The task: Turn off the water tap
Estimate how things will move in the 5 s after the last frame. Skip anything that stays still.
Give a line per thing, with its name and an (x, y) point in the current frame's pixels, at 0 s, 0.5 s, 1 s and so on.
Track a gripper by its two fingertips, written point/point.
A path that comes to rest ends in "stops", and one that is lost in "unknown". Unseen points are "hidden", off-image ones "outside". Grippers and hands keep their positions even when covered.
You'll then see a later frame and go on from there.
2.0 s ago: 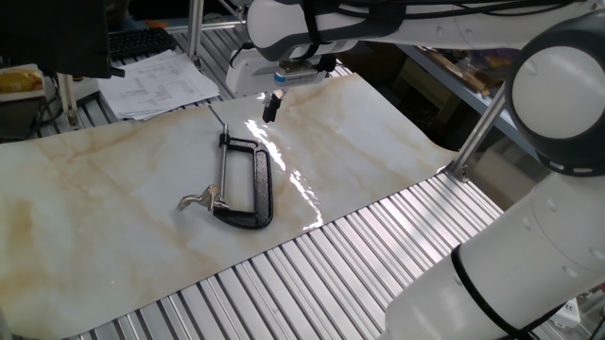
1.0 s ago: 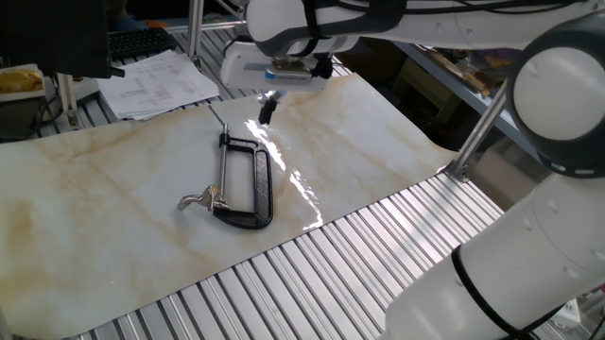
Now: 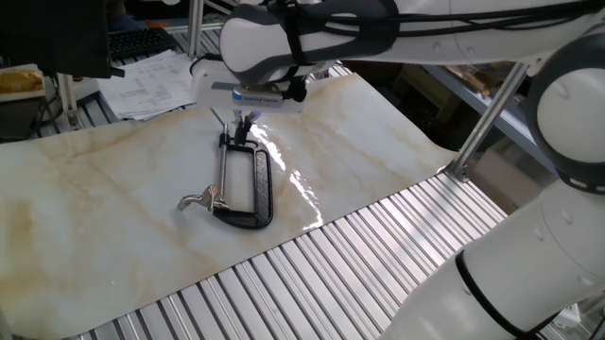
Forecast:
gripper: (240, 143)/(240, 143) (239, 146)/(239, 146) (239, 146)/(239, 146) (240, 146)/(240, 146) (239, 149)/(239, 149) (232, 161)/(232, 161) (227, 177)/(227, 177) (223, 190)/(223, 190) (221, 198)/(221, 198) (220, 202)/(220, 202) (218, 202)/(218, 202)

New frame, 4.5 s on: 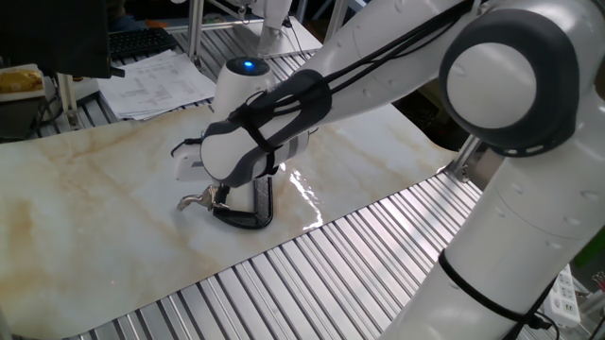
metal water tap: (203, 199) (203, 199) (202, 199) (202, 199) (202, 199) (202, 199) (200, 198) (194, 194) stops
gripper: (220, 202)/(220, 202) (218, 203)/(218, 203) (215, 199)/(215, 199) (217, 202)/(217, 202) (221, 206)/(221, 206) (220, 209)/(220, 209) (212, 210)/(212, 210) (201, 199)/(201, 199) (198, 195)/(198, 195) (197, 196)/(197, 196) (192, 199)/(192, 199)

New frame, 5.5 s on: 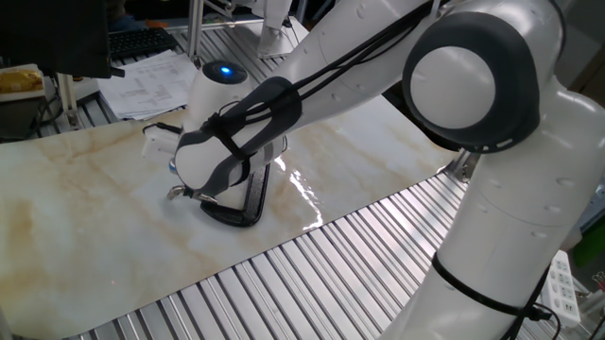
gripper: (189, 195)/(189, 195) (185, 189)/(185, 189) (184, 185)/(184, 185) (182, 178)/(182, 178) (182, 176)/(182, 176) (180, 177)/(180, 177) (178, 183)/(178, 183) (178, 185)/(178, 185) (177, 180)/(177, 180) (179, 178)/(179, 178) (179, 183)/(179, 183)

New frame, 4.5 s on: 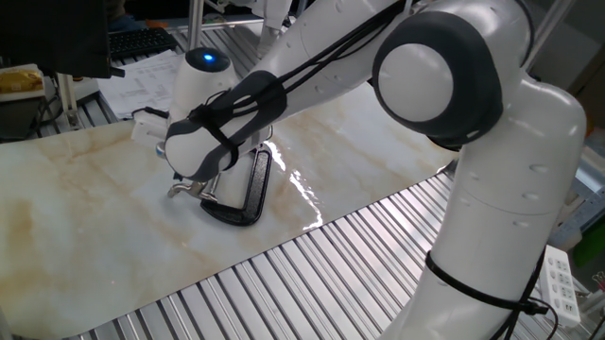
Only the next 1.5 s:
gripper: (179, 178)/(179, 178) (179, 183)/(179, 183) (187, 181)/(187, 181) (202, 168)/(202, 168)

